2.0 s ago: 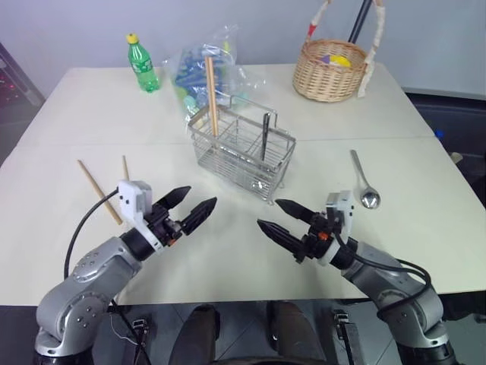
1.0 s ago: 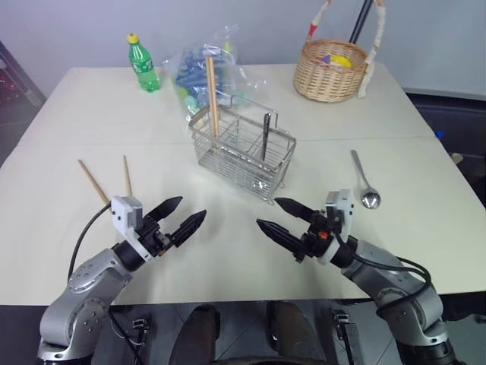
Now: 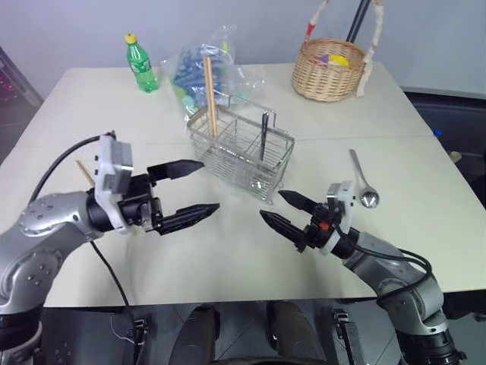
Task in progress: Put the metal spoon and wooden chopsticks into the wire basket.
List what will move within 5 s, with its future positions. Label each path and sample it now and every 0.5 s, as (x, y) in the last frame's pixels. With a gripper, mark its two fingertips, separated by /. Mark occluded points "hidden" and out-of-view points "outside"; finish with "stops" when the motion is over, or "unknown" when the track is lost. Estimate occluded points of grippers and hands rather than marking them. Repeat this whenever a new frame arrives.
metal spoon: (364, 180) (364, 180) (364, 180) (364, 180) (366, 180) (368, 168) (371, 152) (371, 113) (298, 61) (270, 75) (262, 111)
wooden chopstick: (99, 192) (99, 192) (99, 192) (99, 192) (99, 192) (97, 193) (95, 194) stops
left gripper: (204, 164)/(220, 205) (221, 170)/(234, 208) (220, 182)/(236, 217) (221, 180)/(238, 213) (219, 178)/(237, 210) (214, 174)/(233, 207) (208, 170)/(226, 203) (194, 159)/(210, 195) (193, 157)/(211, 189) (190, 154)/(210, 183) (188, 151)/(210, 179)
right gripper: (260, 211)/(278, 191) (293, 204)/(315, 186) (339, 191)/(361, 173) (350, 175)/(375, 164) (346, 177)/(370, 170) (356, 166)/(368, 162) (362, 151)/(370, 148) (365, 113)/(371, 111) (292, 62)/(299, 59) (263, 75)/(271, 75) (254, 86)/(266, 84)

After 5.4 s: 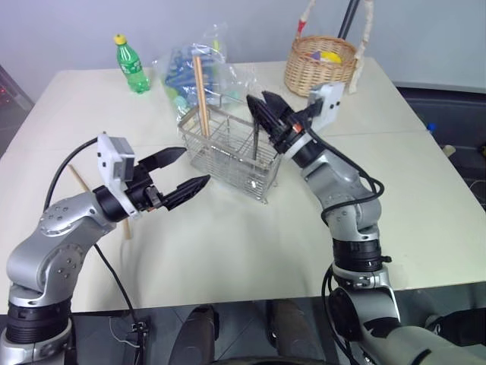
metal spoon: (257, 140) (256, 148) (259, 151) (262, 152) stops
wooden chopstick: (122, 199) (123, 199) (124, 198) (126, 197) (129, 196) (129, 195) (129, 195) (128, 194) (125, 184) (141, 90) (177, 62)
left gripper: (187, 148)/(210, 176) (173, 149)/(198, 172) (155, 149)/(184, 167) (139, 155)/(171, 166) (116, 161)/(153, 165) (111, 169)/(140, 170) (114, 178)/(136, 178) (119, 182)/(131, 181) (119, 172)/(124, 172) (140, 79)/(144, 80) (175, 42)/(181, 43)
right gripper: (247, 95)/(263, 91) (258, 125)/(280, 108) (279, 162)/(297, 131) (286, 203)/(296, 158) (284, 226)/(289, 178) (280, 231)/(286, 184) (276, 229)/(283, 183) (273, 226)/(282, 181) (273, 222)/(282, 177) (268, 218)/(280, 174) (262, 215)/(276, 173)

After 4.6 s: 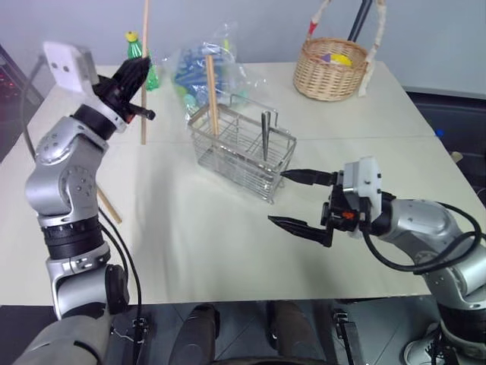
wooden chopstick: (145, 67) (185, 61) (195, 64) (204, 66) (210, 76) (213, 100) (213, 105) (215, 105) (214, 105) stops
wooden chopstick: (99, 192) (99, 192) (99, 192) (99, 192) (99, 192) (99, 192) (99, 192) (99, 192) (99, 192) (99, 192) (90, 190)
left gripper: (145, 56)/(150, 57) (183, 39)/(188, 40) (193, 44)/(198, 45) (203, 49)/(208, 50) (207, 59)/(214, 61) (195, 61)/(225, 67) (106, 65)/(144, 64) (54, 150)/(84, 144) (78, 182)/(100, 175) (86, 184)/(98, 178) (80, 180)/(85, 178)
right gripper: (267, 217)/(279, 173) (260, 214)/(275, 173) (257, 212)/(273, 172) (254, 210)/(271, 171) (252, 208)/(271, 170) (252, 209)/(270, 170) (255, 219)/(269, 176) (259, 224)/(270, 177) (262, 217)/(273, 174) (263, 214)/(276, 171) (263, 211)/(276, 168)

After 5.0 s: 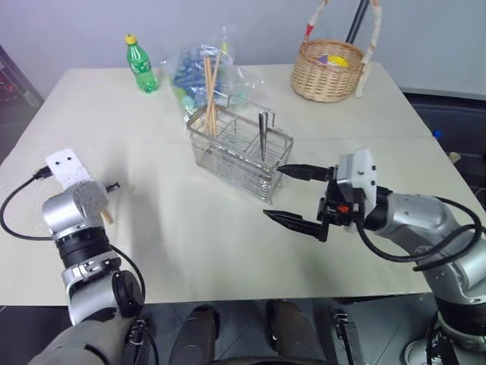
wooden chopstick: (90, 190) (140, 50) (204, 47) (213, 66) (209, 70) (215, 72) (211, 102) stops
left gripper: (80, 180)/(85, 178) (138, 46)/(144, 46) (202, 29)/(207, 29) (212, 56)/(217, 57) (207, 51)/(213, 51) (211, 74)/(220, 77) (179, 51)/(217, 60) (133, 46)/(173, 55) (115, 99)/(153, 112) (150, 148)/(181, 162) (163, 167)/(191, 182)
right gripper: (263, 211)/(276, 168) (260, 211)/(275, 170) (260, 211)/(276, 173) (260, 207)/(279, 170) (257, 207)/(277, 170) (257, 206)/(276, 169) (260, 204)/(279, 167) (274, 195)/(295, 161) (294, 188)/(317, 158) (307, 193)/(330, 165) (311, 205)/(332, 175)

